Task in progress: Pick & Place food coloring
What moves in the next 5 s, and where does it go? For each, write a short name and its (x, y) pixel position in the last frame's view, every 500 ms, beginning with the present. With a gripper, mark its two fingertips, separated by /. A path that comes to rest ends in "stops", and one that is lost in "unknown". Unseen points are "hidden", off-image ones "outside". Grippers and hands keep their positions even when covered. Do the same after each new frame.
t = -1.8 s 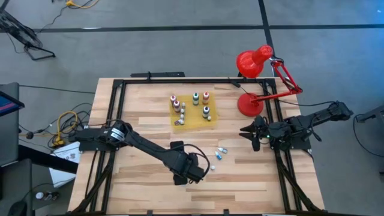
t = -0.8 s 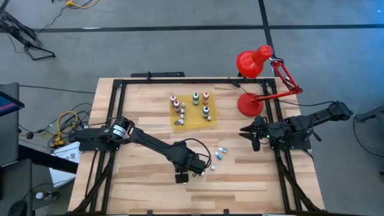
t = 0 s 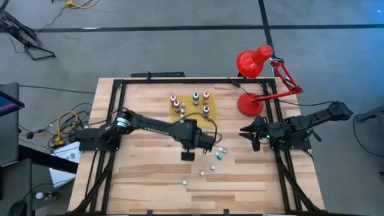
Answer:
robot's left gripper: (190, 139)/(189, 141) (192, 117)/(192, 120) (190, 120)/(190, 122) (189, 121)/(189, 124) (188, 122)/(188, 124) (188, 122)/(189, 125) (188, 122)/(189, 125) (188, 119)/(189, 125) (192, 118)/(193, 125) (195, 153)/(196, 162) (188, 175)/(188, 183)

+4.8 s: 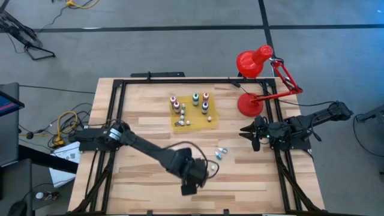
robot's left gripper: (191, 169)/(192, 177) (185, 177)/(184, 185) (184, 177)/(182, 185) (185, 178)/(184, 185) (186, 178)/(185, 180) (192, 147)/(191, 150) (192, 117)/(192, 119) (190, 115)/(190, 118) (188, 118)/(188, 120) (189, 118)/(189, 121) (191, 117)/(191, 123)

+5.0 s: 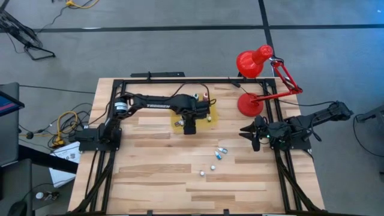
robot's left gripper: (191, 117)/(191, 123) (202, 122)/(202, 128) (210, 150)/(210, 157) (207, 170)/(206, 177) (206, 170)/(206, 178) (204, 171)/(204, 178) (206, 173)/(205, 175) (201, 151)/(200, 154) (195, 125)/(195, 128) (193, 111)/(193, 113) (193, 111)/(193, 113)

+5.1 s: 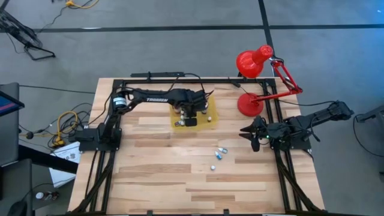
robot's left gripper: (194, 111)/(194, 113) (197, 108)/(197, 111) (198, 109)/(199, 111) (198, 108)/(199, 112) (202, 104)/(203, 107) (211, 140)/(211, 144) (218, 155)/(218, 160) (215, 166)/(215, 171) (215, 165)/(216, 169) (214, 165)/(214, 168) (218, 159)/(218, 162)

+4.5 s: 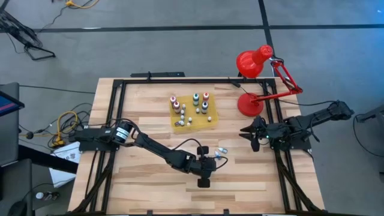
robot's left gripper: (214, 165)/(214, 168) (218, 159)/(218, 162) (204, 119)/(205, 122) (196, 104)/(197, 106) (191, 98)/(191, 101) stops

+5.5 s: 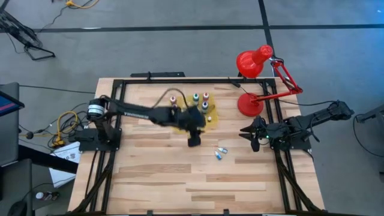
robot's left gripper: (205, 126)/(205, 130) (210, 143)/(210, 147) (210, 146)/(210, 150) (209, 146)/(210, 150) (206, 148)/(207, 151) (204, 150)/(205, 154) (202, 150)/(203, 154) stops
robot's right gripper: (239, 135)/(240, 131) (239, 135)/(240, 131) (238, 134)/(239, 131) (236, 132)/(236, 129) (232, 145)/(233, 140) (227, 154)/(227, 146) (222, 155)/(223, 147) stops

